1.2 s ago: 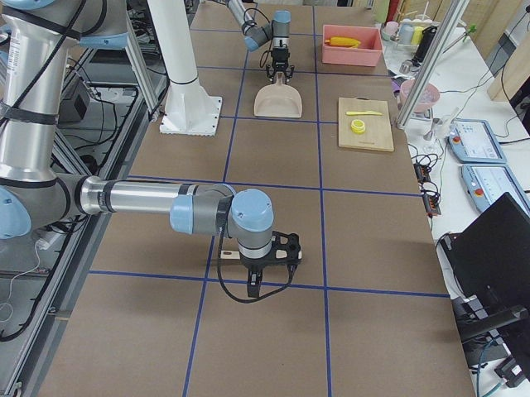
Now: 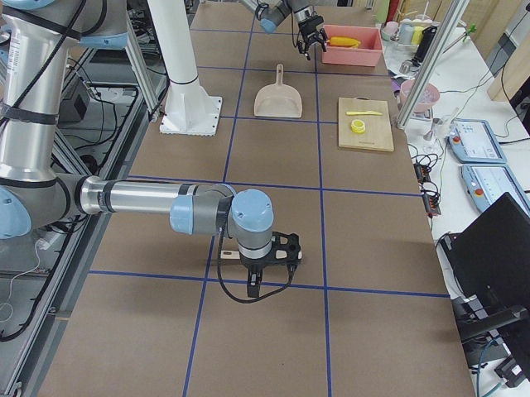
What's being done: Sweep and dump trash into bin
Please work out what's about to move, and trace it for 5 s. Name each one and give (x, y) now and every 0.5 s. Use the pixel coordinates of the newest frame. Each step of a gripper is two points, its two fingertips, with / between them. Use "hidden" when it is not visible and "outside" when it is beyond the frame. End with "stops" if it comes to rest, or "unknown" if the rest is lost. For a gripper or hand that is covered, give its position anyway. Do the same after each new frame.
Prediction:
robot's left gripper: (322, 56)/(307, 63) (333, 38)/(323, 50) (329, 24)/(323, 34) (313, 11)/(311, 18) (294, 7)/(295, 12) (286, 8)/(286, 13) (283, 1)/(283, 7) outside outside stops
robot's right gripper: (259, 261)/(256, 291) (259, 261)/(256, 291) (267, 257)/(266, 287) (269, 256)/(267, 286) (269, 255)/(268, 285) (268, 256)/(266, 286) (268, 255)/(267, 285) (269, 251)/(267, 281) stops

